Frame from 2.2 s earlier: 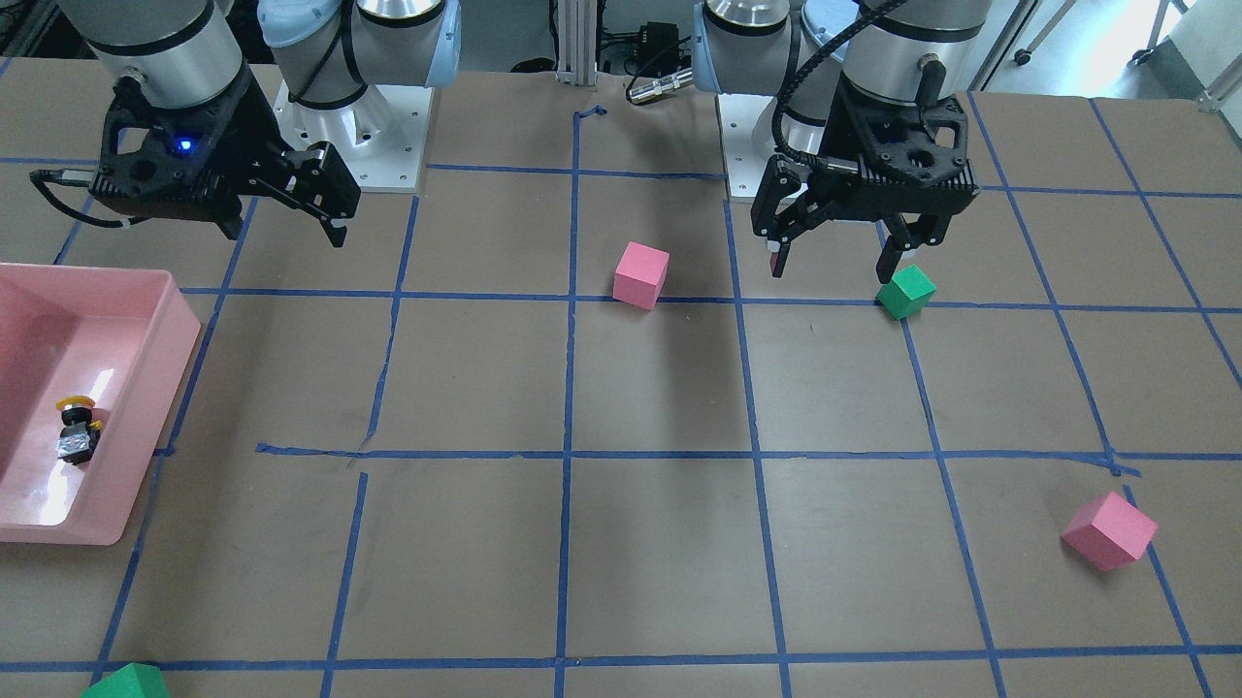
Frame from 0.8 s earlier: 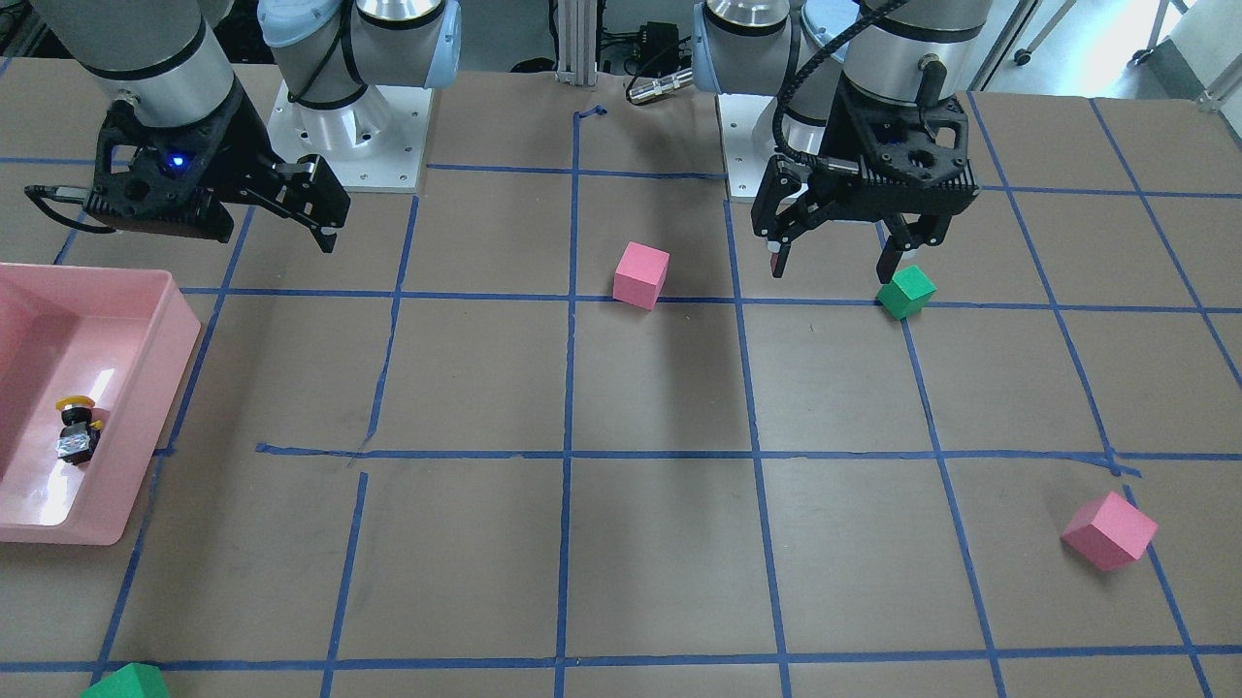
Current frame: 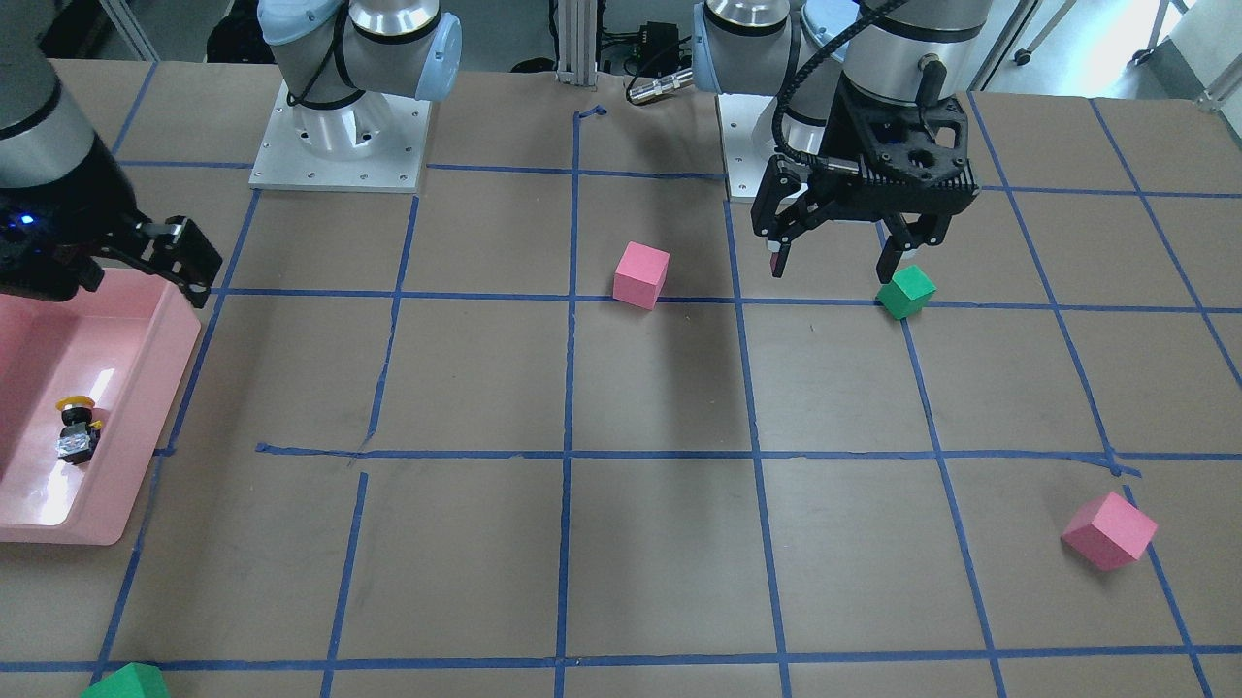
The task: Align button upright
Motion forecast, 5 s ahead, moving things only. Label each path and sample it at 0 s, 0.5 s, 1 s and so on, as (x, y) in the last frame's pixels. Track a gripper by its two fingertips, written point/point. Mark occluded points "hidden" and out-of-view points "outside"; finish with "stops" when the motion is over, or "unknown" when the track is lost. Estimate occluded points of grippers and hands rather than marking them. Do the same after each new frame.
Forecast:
robot's right gripper: (161, 335)/(55, 325) (25, 375)/outside (41, 411)/outside (67, 422)/outside (87, 414)/(20, 407) (103, 404)/(35, 395) (99, 404)/(32, 395) (65, 407)/(51, 405) outside outside (62, 398)/(17, 391)

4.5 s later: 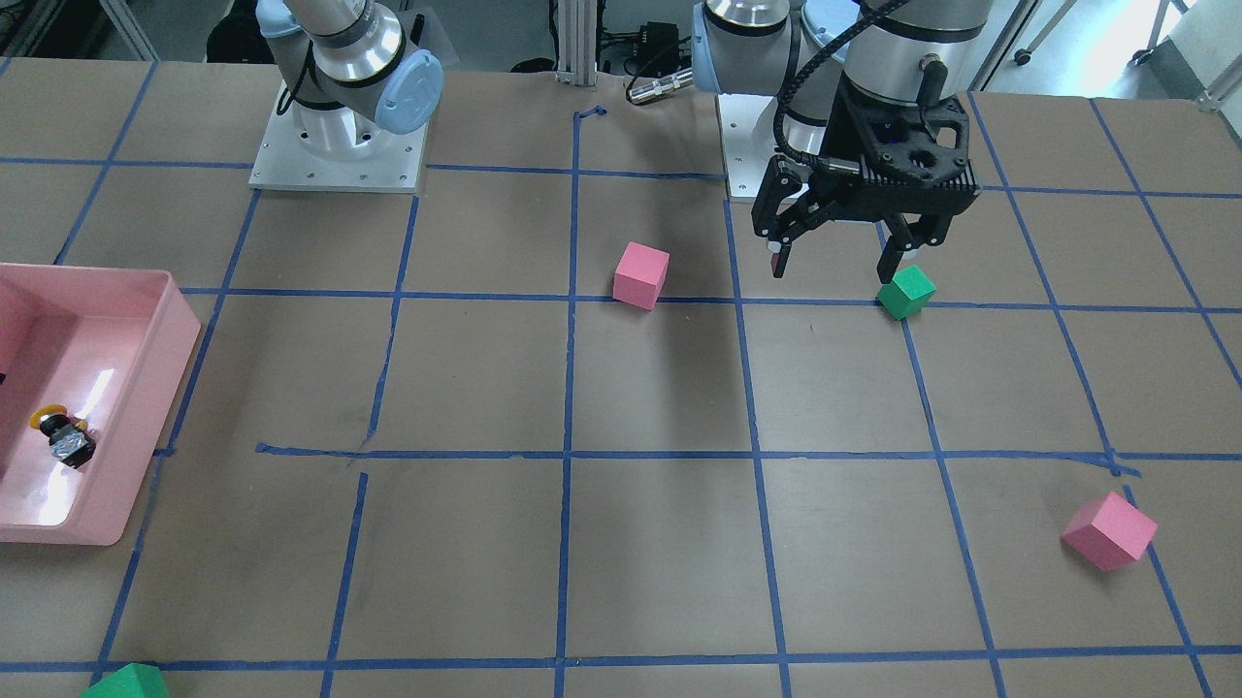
robot's right gripper: outside (62, 398)/(17, 391) (86, 385)/(13, 380) (99, 358)/(27, 355) (96, 345)/(23, 344) (72, 404)/outside (66, 440)/outside (66, 446)/outside (70, 446)/(4, 429) (73, 443)/(1, 438) (70, 449)/outside

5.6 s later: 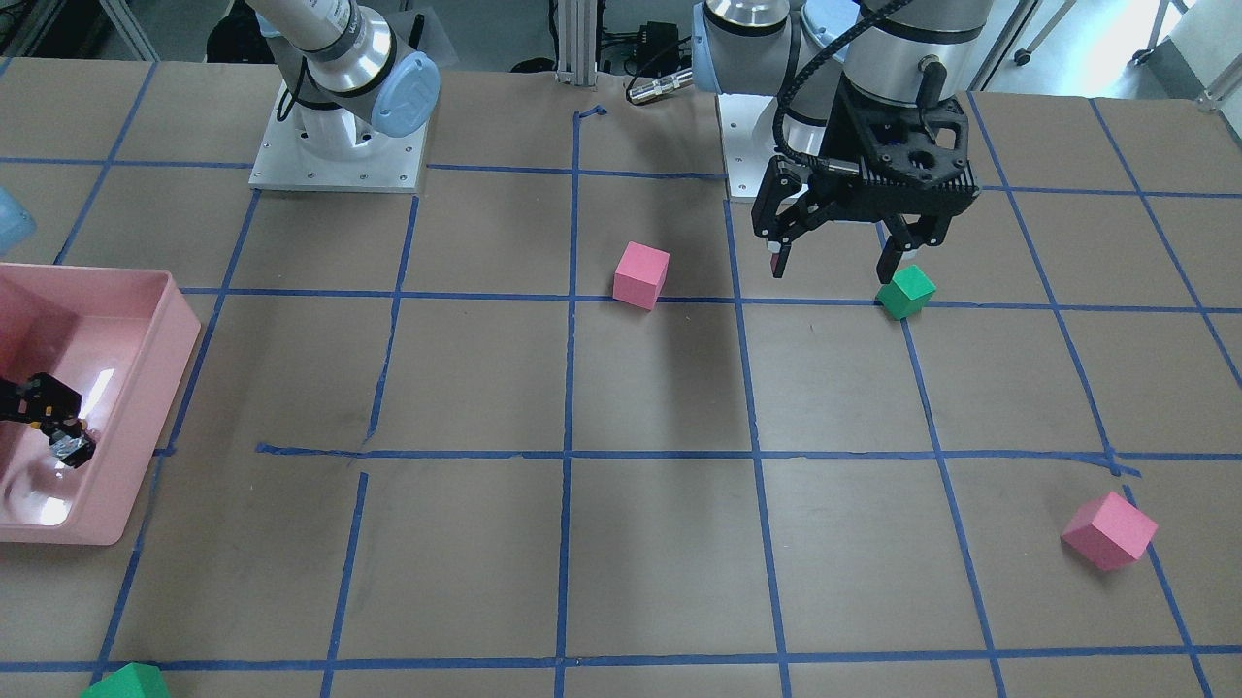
robot's right gripper: (75, 446)/outside (73, 445)/outside (49, 468)/outside (32, 482)/outside (16, 484)/outside (10, 482)/outside (6, 481)/outside (5, 481)/outside (12, 478)/outside (17, 473)/outside (37, 461)/outside

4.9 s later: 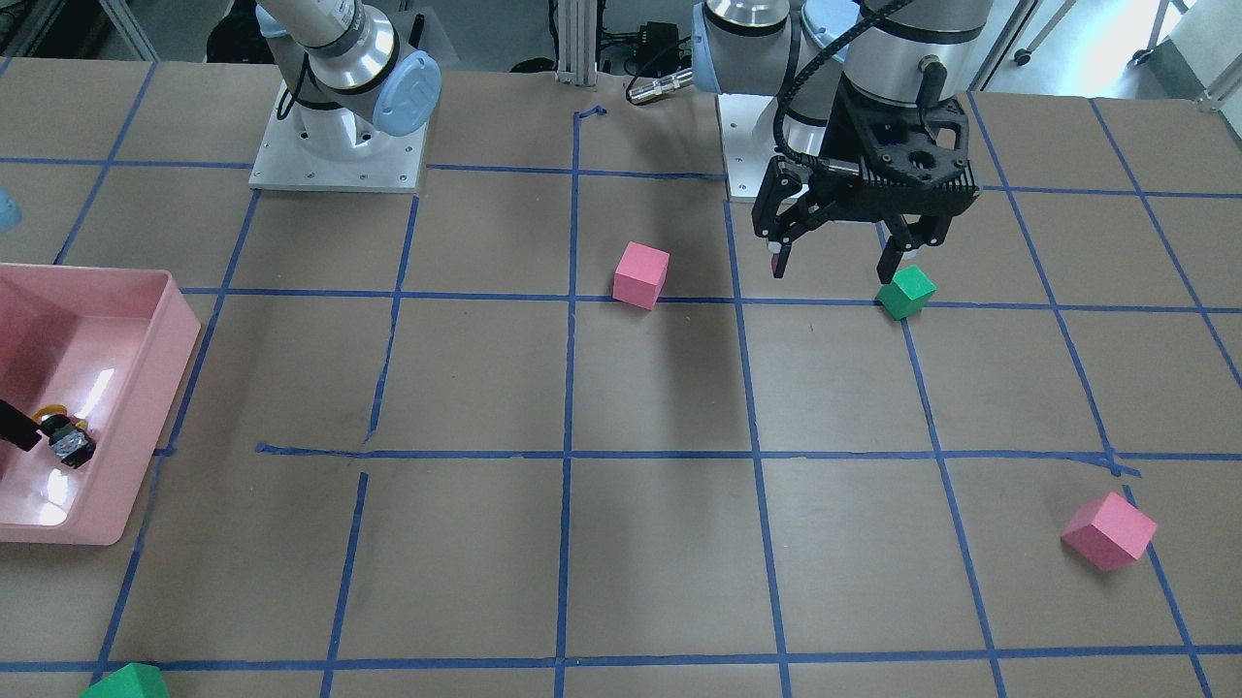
robot's right gripper: (32, 462)/outside (63, 462)/outside (76, 456)/outside (81, 460)/(1, 502) (86, 459)/(10, 507) (90, 458)/(14, 506) (89, 456)/(15, 506) (92, 447)/(20, 498) (90, 427)/(20, 478) (94, 418)/(27, 469) (88, 412)/(20, 463)

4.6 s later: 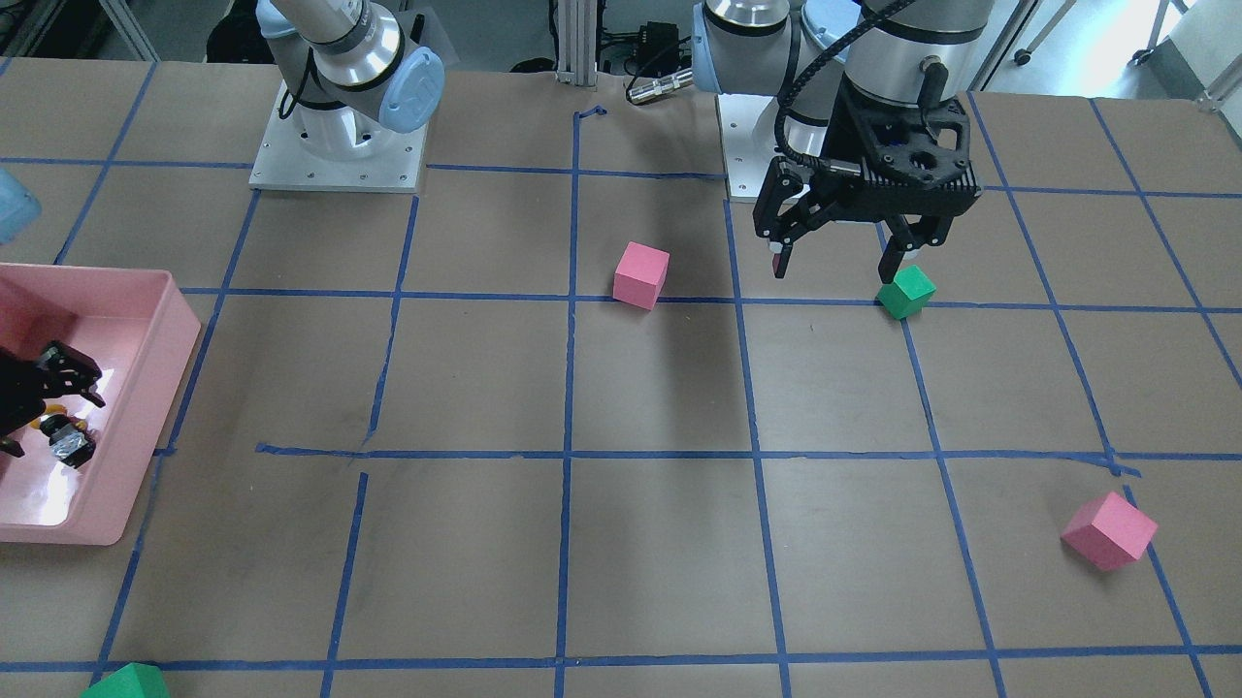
robot's right gripper: (93, 417)/(25, 467) (89, 411)/(22, 461) (97, 407)/(32, 457) (103, 406)/(40, 456) (86, 414)/(55, 436) (72, 413)/(55, 424) outside (7, 398)/outside (83, 367)/(21, 407) (112, 362)/(49, 405) (121, 361)/(61, 404)

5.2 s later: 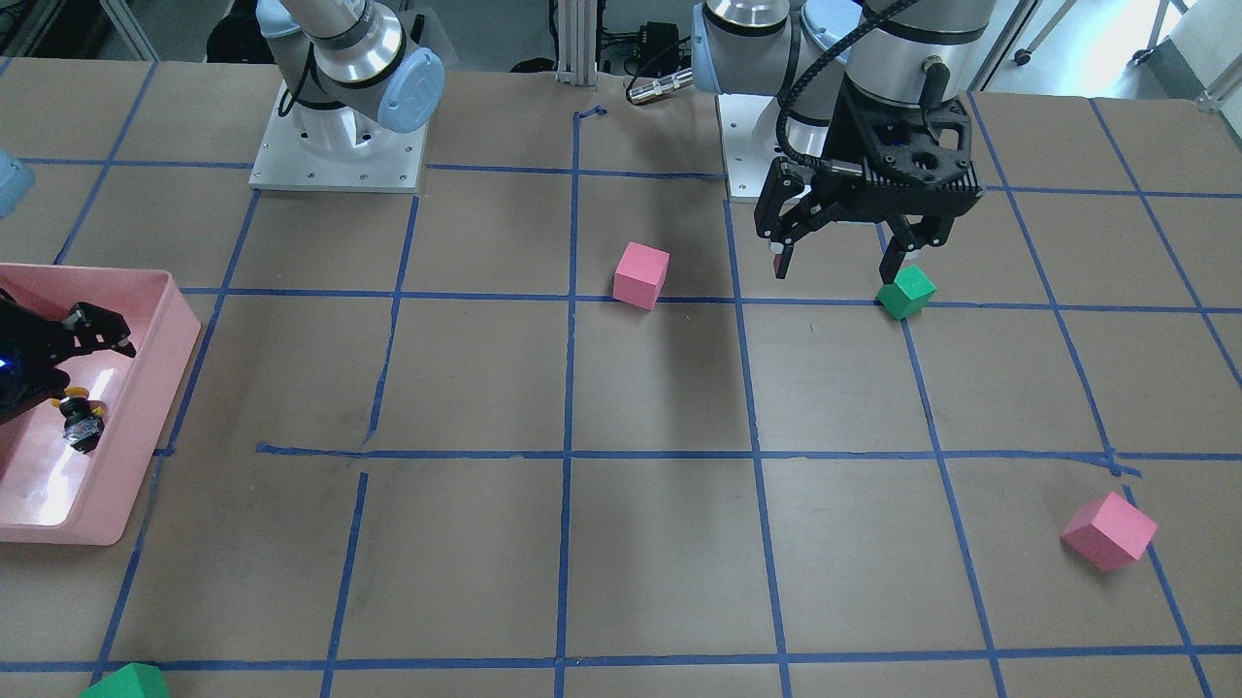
black button with yellow cap: (80, 421) (80, 421) (80, 421) (80, 421) (80, 421) (80, 421) (80, 421) (77, 421) (63, 421) (40, 417) (15, 413)
robot's right gripper: (121, 361)/(61, 404) (95, 384)/(28, 428) (92, 400)/(23, 443) (94, 399)/(26, 442) (95, 395)/(28, 440) (99, 394)/(34, 438) (104, 395)/(42, 438) (86, 402)/(57, 422) (73, 404)/(42, 422) (28, 398)/outside outside

